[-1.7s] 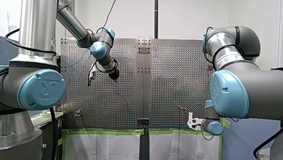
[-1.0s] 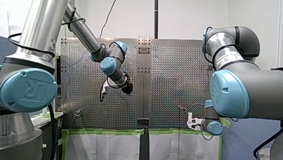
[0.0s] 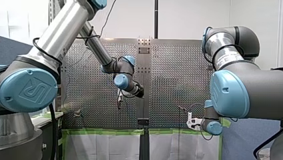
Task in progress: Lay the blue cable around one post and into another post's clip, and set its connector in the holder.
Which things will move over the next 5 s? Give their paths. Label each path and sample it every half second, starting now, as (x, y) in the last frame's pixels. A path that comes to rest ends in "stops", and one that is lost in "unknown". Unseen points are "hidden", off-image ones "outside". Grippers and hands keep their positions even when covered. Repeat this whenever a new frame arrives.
robot's left gripper: (143, 94) (144, 101) (144, 109) (140, 116) (143, 126) (146, 131) (146, 127) (144, 130) (146, 128) (145, 127) (144, 125)

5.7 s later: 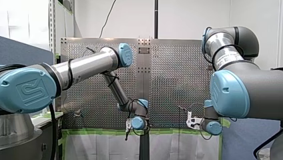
blue cable: (121, 95) (121, 95) (121, 95) (121, 95) (121, 95) (122, 95) (124, 94) (125, 94) stops
robot's left gripper: (146, 126) (148, 126) (149, 126) (150, 126) (153, 126) (160, 122) (163, 123) (168, 120) (171, 116) (170, 114) (172, 113)
robot's right gripper: (197, 121) (197, 121) (197, 121) (198, 121) (200, 122) (204, 121) (209, 119) (212, 118) (213, 115) (214, 113) (217, 113)

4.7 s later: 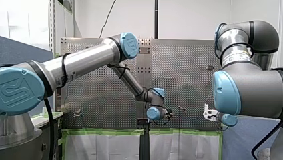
robot's left gripper: (170, 114) (173, 112) (174, 109) (173, 108) (173, 106) (172, 109) (170, 114) (170, 113) (169, 113) (169, 114) (172, 117)
robot's right gripper: (215, 113) (217, 112) (215, 110) (217, 109) (218, 109) (218, 108) (217, 108) (213, 106) (213, 105) (215, 106) (217, 106)

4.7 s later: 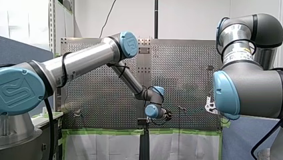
robot's left gripper: (170, 116) (173, 115) (172, 113) (170, 112) (169, 113) (167, 111) (167, 111) (167, 111) (170, 110) (170, 110) (174, 110)

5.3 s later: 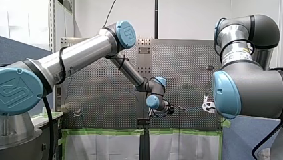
robot's left gripper: (173, 110) (173, 111) (173, 111) (172, 111) (171, 112) (167, 106) (163, 97) (159, 91) (153, 86) (146, 79) (137, 71)

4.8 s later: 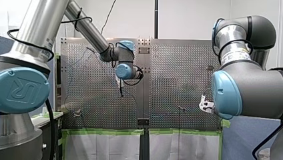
blue cable: (126, 92) (126, 92) (126, 92) (126, 92) (127, 91) (129, 90) (131, 88) (132, 86) (134, 84) (136, 83) (137, 83)
robot's left gripper: (141, 74) (132, 67) (120, 75) (116, 93) stops
robot's right gripper: (208, 105) (208, 105) (207, 105) (207, 105) (207, 105) (207, 100) (204, 88) (201, 78) (200, 73) (201, 71) (203, 63)

